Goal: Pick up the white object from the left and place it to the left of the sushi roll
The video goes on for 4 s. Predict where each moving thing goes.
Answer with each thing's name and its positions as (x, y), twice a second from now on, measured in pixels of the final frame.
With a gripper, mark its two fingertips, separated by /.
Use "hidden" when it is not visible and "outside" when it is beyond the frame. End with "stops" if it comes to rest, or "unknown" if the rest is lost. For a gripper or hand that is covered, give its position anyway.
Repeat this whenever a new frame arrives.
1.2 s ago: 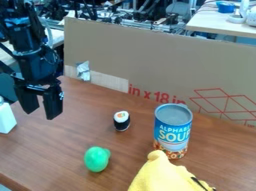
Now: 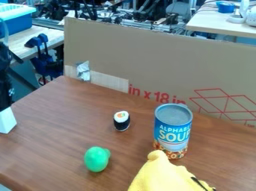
white salt shaker: (4, 116) (11, 112) (13, 111) (14, 112) (30, 106) (60, 106) (84, 109) (90, 108) (92, 109)
black robot gripper: (0, 105)/(1, 110) (0, 102)/(11, 107) (0, 104)/(15, 108) (0, 107)/(15, 109) (17, 99)/(31, 102) (47, 99)/(61, 103) (72, 102)/(86, 106) (77, 102)/(92, 106) (74, 105)/(92, 108)

